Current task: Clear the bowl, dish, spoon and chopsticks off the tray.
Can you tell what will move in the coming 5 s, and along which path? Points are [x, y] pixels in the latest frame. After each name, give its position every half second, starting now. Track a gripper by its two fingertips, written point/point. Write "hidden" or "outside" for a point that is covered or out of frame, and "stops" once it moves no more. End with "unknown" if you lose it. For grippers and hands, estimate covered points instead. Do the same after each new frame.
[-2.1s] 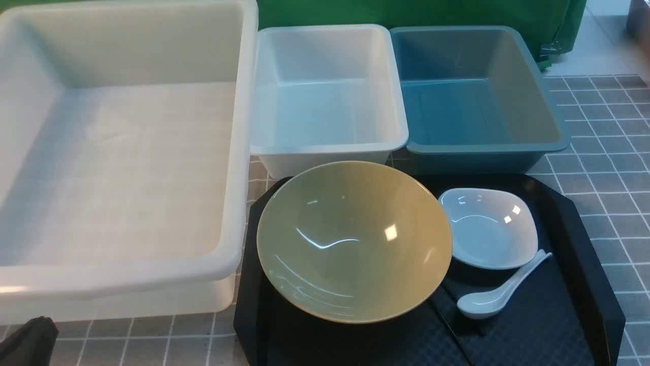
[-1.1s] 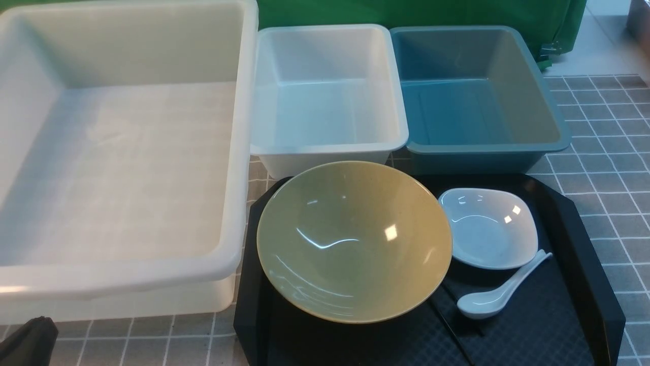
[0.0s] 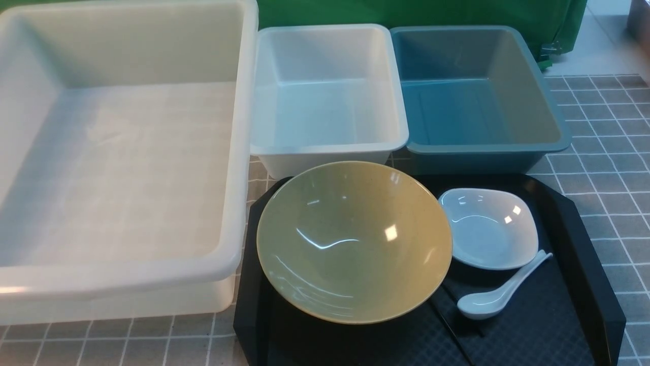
large yellow-green bowl: [354, 242] [354, 242] [354, 242] [354, 242] [354, 242] [354, 242] [357, 242] [362, 244] [366, 247] [369, 249] [379, 240]
robot's left gripper: outside outside [30, 14]/[30, 14] [321, 166]/[321, 166] [315, 162]/[325, 172] [296, 162]/[325, 191] [296, 172]/[326, 199] [317, 163]/[351, 186] [306, 170]/[341, 192] [303, 186]/[337, 203] [319, 206]/[330, 213]
robot's right gripper: outside outside outside [620, 228]/[623, 226] [607, 221]/[610, 219] stops

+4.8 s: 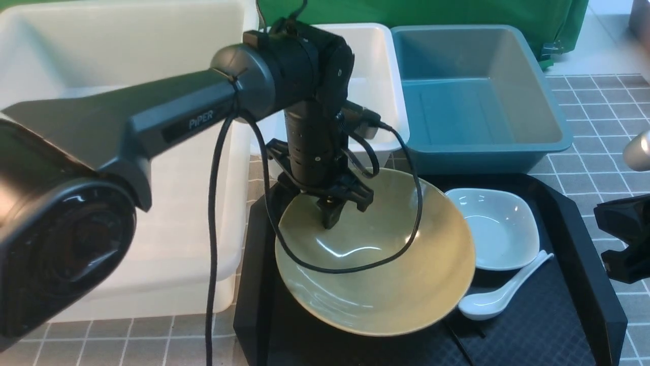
large yellow-green bowl: [375, 252] [386, 221] [240, 134] [68, 115] [52, 175] [48, 182] [43, 186] stops
small white dish: [487, 229] [487, 229] [487, 229] [487, 229] [487, 229] [487, 229] [487, 229] [487, 229] [487, 229] [487, 229] [428, 200]
robot's left gripper: [311, 204]/[328, 214] [328, 172]/[329, 173] [258, 46]/[259, 46] outside outside outside outside/[6, 183] outside outside outside outside
robot's right gripper: [603, 218]/[607, 216] [603, 217]/[607, 215] [603, 217]/[607, 215] [603, 216]/[607, 214] [602, 213]/[606, 211] [602, 213]/[606, 211] [600, 221]/[604, 220] [600, 221]/[604, 220] [547, 197]/[566, 191] [512, 214]/[536, 213] [514, 209]/[525, 208]

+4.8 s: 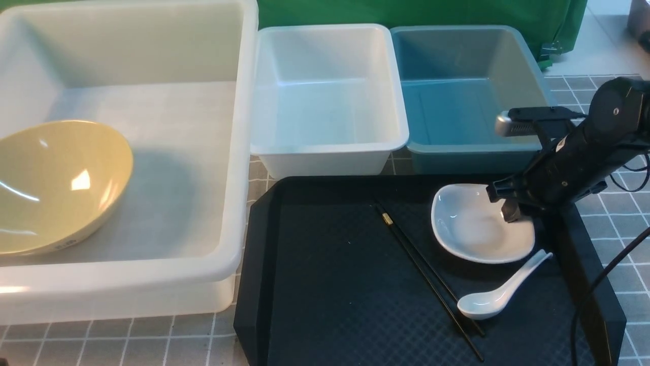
small white dish: [482, 224] [320, 153] [168, 96] [168, 157] [173, 187] [171, 206] [169, 219] stops
white soup spoon: [502, 290] [502, 290] [502, 290] [502, 290] [502, 290] [502, 290] [502, 290] [497, 289] [504, 290] [428, 180] [344, 68]
robot's right gripper: [509, 216]/[523, 215] [514, 104]/[520, 103] [193, 60]/[199, 57] [199, 126]/[204, 122] [182, 155]/[203, 144] [190, 4]/outside [508, 193]/[534, 172] [483, 316]/[495, 287] [480, 330]/[488, 307] [457, 255]/[459, 249] [301, 44]/[305, 40]

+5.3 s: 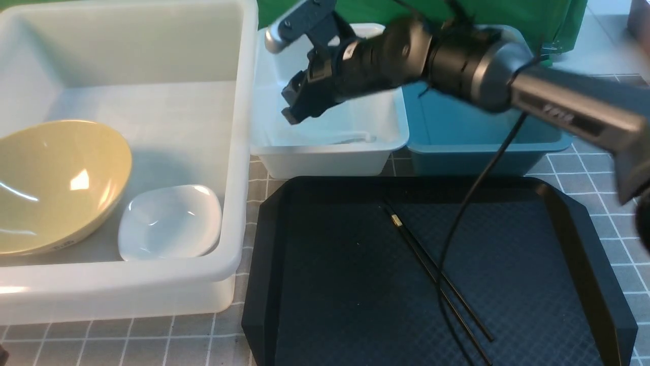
black chopstick: [439, 286] [439, 286] [439, 286] [434, 278] [452, 239] [459, 219] [455, 230] [454, 253] [457, 284] [456, 282] [452, 267]
black chopstick: [439, 270] [439, 270] [439, 270] [424, 276] [422, 276] [422, 276] [422, 276] [422, 275] [421, 274] [423, 273] [431, 261]
robot's right gripper: [288, 99]/[305, 85] [432, 181]/[459, 160] [421, 288]/[446, 268] [429, 280]/[435, 275] [455, 202]/[457, 199] [449, 210]/[456, 203] [456, 216]/[458, 214] [452, 257]/[453, 256] [434, 255]/[437, 251] [412, 273]/[434, 246] [419, 272]/[425, 266]

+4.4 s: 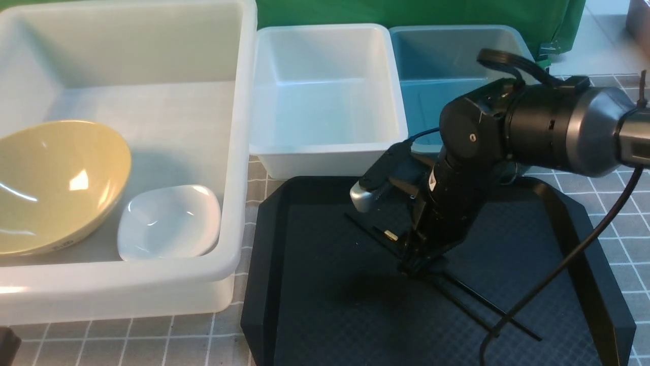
black chopstick: [457, 284] [452, 269] [448, 254] [452, 81] [451, 65] [444, 101] [440, 116] stops
black chopstick: [421, 274] [430, 262] [439, 250] [450, 80] [453, 61] [469, 100] [478, 115] stops
black tray: [437, 281] [437, 281] [437, 281] [437, 281] [437, 281] [437, 281] [437, 281] [437, 281] [426, 281] [418, 281] [418, 281]
robot's right gripper: [416, 273]/[436, 248] [418, 272]/[425, 265] [415, 241]/[421, 234] [408, 71]/[417, 61] [446, 29]/[455, 27] [443, 62]/[467, 62] outside [644, 235]/[647, 234] [600, 252]/[602, 252] [593, 228]/[596, 227] [554, 132]/[558, 129]

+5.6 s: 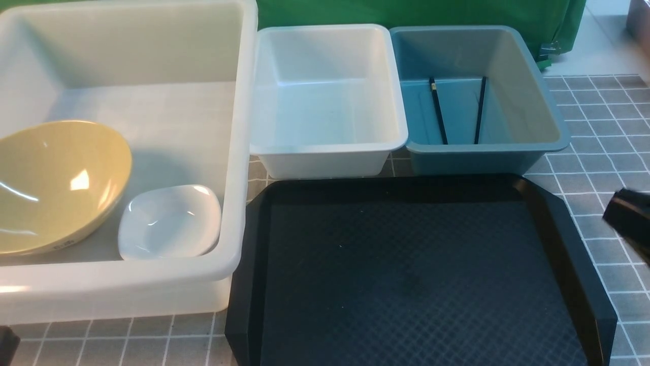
robot's left gripper: outside outside outside outside outside [28, 311]/[28, 311] [50, 324]/[51, 324] stops
robot's right gripper: [611, 208]/[615, 205] outside outside outside outside outside stops

